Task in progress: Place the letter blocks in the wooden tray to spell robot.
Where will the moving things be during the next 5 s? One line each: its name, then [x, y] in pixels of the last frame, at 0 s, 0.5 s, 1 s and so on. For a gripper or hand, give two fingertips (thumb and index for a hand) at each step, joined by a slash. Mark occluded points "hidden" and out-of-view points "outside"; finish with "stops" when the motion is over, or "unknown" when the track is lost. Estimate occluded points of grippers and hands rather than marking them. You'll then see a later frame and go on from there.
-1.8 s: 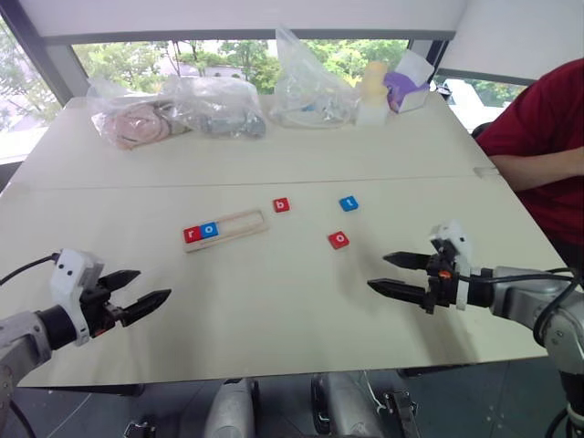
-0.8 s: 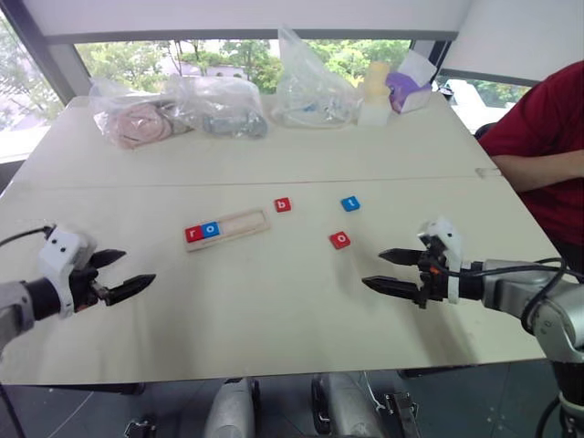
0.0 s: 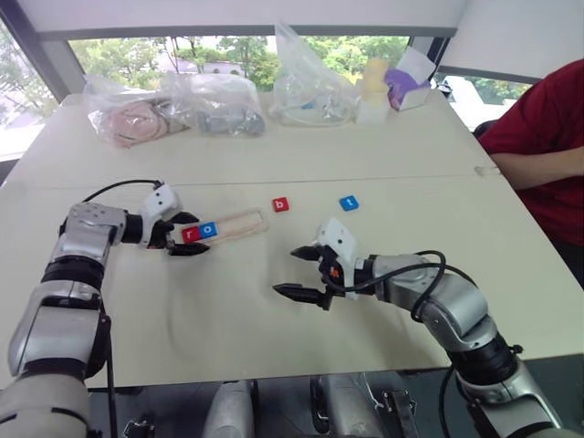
wooden tray: [224, 230] [226, 229] [257, 254] [271, 266] [268, 266] [264, 266] stops
red letter r block: [191, 235] [193, 235] [224, 254] [237, 262] [234, 263] [230, 264] stops
blue letter o block: [207, 230] [210, 231] [242, 252] [255, 262] [252, 263] [248, 263] [245, 264] [249, 263] [251, 262] [249, 263] [247, 264]
red letter b block: [280, 204] [281, 205] [280, 205] [281, 205] [277, 205] [273, 205] [270, 205] [332, 209] [376, 229] [378, 259] [376, 260]
left gripper: [200, 221]/[210, 247] [202, 223]/[212, 248] [235, 240]/[238, 271] [250, 248]/[249, 286] [219, 228]/[230, 259] [188, 207]/[212, 233] [173, 200]/[203, 223] [224, 215]/[247, 245] [262, 228]/[279, 264] [268, 234]/[283, 270] [255, 241]/[265, 281]
right gripper: [290, 253]/[273, 287] [311, 246]/[293, 277] [367, 229]/[343, 254] [367, 241]/[343, 264] [329, 224]/[307, 241] [292, 207]/[270, 217] [274, 200]/[258, 209] [336, 204]/[322, 212] [381, 223]/[361, 228] [384, 251]/[355, 253] [400, 246]/[379, 266]
human hand: outside outside outside outside outside outside outside [579, 113]/[582, 109] [577, 109]/[582, 105] stops

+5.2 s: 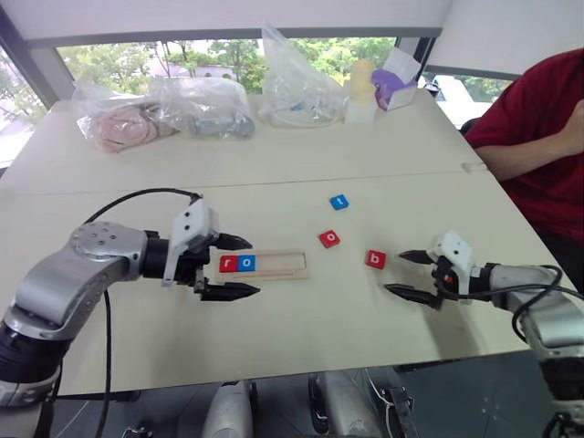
red letter b block: [376, 259] [379, 259] [331, 258] [282, 257] [269, 261] [267, 262] [267, 261] [266, 259] stops
left gripper: [253, 246]/[261, 290] [245, 252]/[255, 293] [222, 253]/[233, 291] [198, 254]/[211, 290] [195, 253]/[210, 289] [198, 249]/[214, 285] stops
right gripper: [398, 255]/[383, 287] [380, 250]/[372, 268] [332, 248]/[327, 268] [285, 247]/[282, 267] [270, 250]/[268, 271] [268, 251]/[266, 271] [266, 244]/[264, 279] [263, 247]/[260, 266] [263, 249]/[260, 267] [265, 238]/[262, 271] [261, 245]/[259, 266]

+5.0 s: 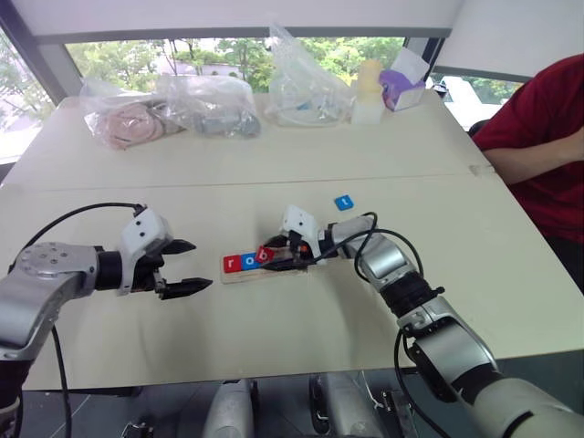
red letter b block: [264, 255] [274, 249] [270, 257] [268, 259] stops
red letter o block: hidden hidden hidden hidden hidden [334, 240] [333, 239] [336, 236] [361, 257] stops
left gripper: [196, 247]/[213, 281] [194, 246]/[212, 281] [197, 249]/[213, 283] [197, 250]/[214, 283] [197, 249]/[214, 282] [223, 229]/[239, 266] [247, 224]/[262, 261] [249, 241]/[264, 278] [272, 248]/[280, 290] [263, 251]/[272, 294] [241, 255]/[252, 298]
right gripper: [261, 245]/[259, 266] [272, 239]/[269, 258] [267, 246]/[265, 265] [265, 243]/[264, 269] [264, 236]/[263, 274] [350, 190]/[321, 206] [339, 233]/[318, 245] [344, 232]/[329, 241] [365, 252]/[345, 258] [367, 250]/[347, 269] [359, 245]/[355, 279]

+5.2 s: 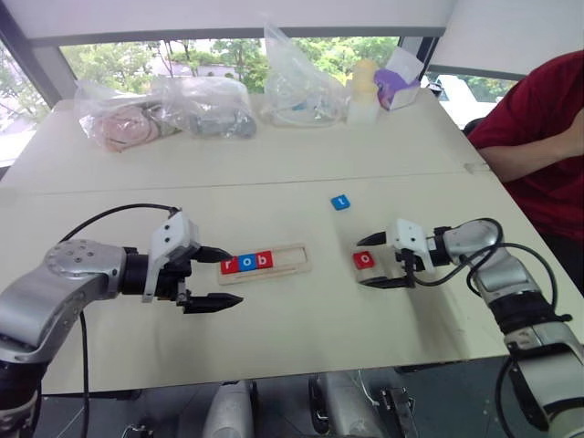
red letter o block: [363, 260] [334, 253] [301, 247] [281, 250] [277, 257] stops
blue letter t block: [340, 203] [338, 202] [336, 202] [336, 202] [336, 202] [336, 202] [336, 202] [336, 202] [337, 202] [339, 202] [357, 207]
left gripper: [233, 256]/[244, 299] [223, 258]/[234, 299] [216, 258]/[227, 298] [214, 258]/[226, 296] [215, 258]/[228, 296] [217, 257]/[230, 295] [220, 257]/[234, 295] [232, 240]/[246, 279] [241, 222]/[257, 259] [245, 210]/[264, 245] [255, 212]/[271, 248]
right gripper: [356, 244]/[358, 283] [328, 241]/[329, 269] [297, 238]/[296, 258] [277, 240]/[276, 260] [272, 244]/[272, 269] [270, 238]/[273, 273] [272, 230]/[276, 267] [298, 202]/[294, 238] [323, 188]/[312, 216] [337, 193]/[324, 209] [361, 200]/[349, 211]

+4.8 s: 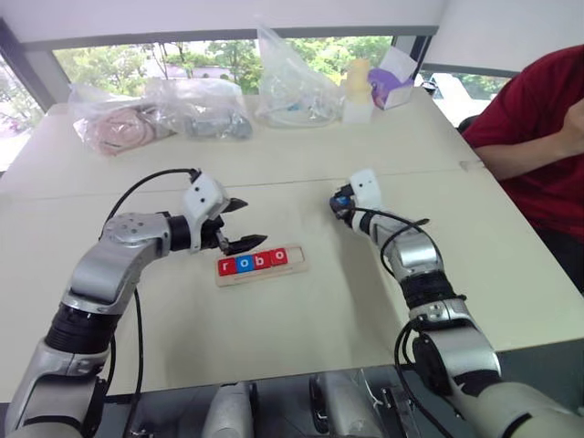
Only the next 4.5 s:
blue letter t block: [340, 203] [359, 217] [361, 234] [364, 251] [344, 249] [318, 248] [300, 250] [296, 252] [292, 253] [293, 255]
left gripper: [248, 203]/[267, 236] [257, 220]/[271, 258] [261, 232]/[270, 275] [266, 245]/[270, 292] [249, 248]/[255, 292] [232, 248]/[241, 289] [222, 250]/[234, 288] [225, 249]/[238, 287] stops
right gripper: [345, 196]/[332, 204] [363, 208]/[353, 224] [367, 221]/[359, 247] [370, 234]/[366, 270] [345, 235]/[343, 266] [317, 236]/[317, 260] [297, 240]/[297, 260] [293, 242]/[293, 262] [289, 243]/[288, 263] [286, 220]/[290, 255]
human hand: [580, 103]/[582, 108] [581, 106]/[582, 110] [581, 104]/[582, 109] [580, 103]/[582, 108] [582, 120]/[582, 128] [582, 138]/[581, 152] [582, 149]/[579, 167] [582, 150]/[582, 168] [582, 150]/[582, 168] outside

